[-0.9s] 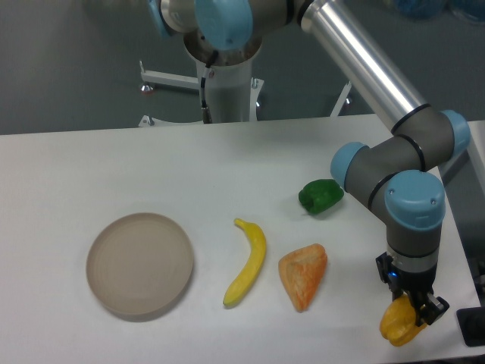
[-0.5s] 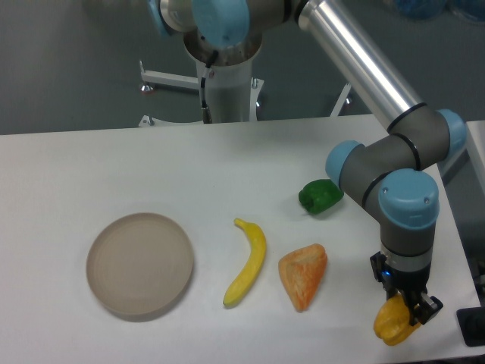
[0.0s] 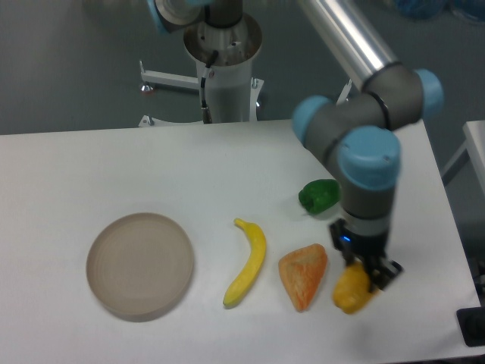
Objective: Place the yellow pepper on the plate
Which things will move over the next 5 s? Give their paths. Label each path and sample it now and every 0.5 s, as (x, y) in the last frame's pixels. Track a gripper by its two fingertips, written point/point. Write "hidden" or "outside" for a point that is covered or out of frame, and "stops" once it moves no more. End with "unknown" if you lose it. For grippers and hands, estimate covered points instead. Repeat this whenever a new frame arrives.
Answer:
yellow pepper: (355, 288) (252, 248) (175, 237) (142, 245) (135, 250) (135, 255) stops
gripper: (374, 288)/(358, 273) (266, 237)/(249, 226) (180, 224)/(162, 218) (149, 238)/(131, 234) (145, 241)/(127, 237) (145, 245)/(127, 241) (146, 248)/(126, 242) (160, 249)/(120, 238) (251, 253)/(210, 237) (312, 253)/(278, 226) (328, 256)/(296, 228)

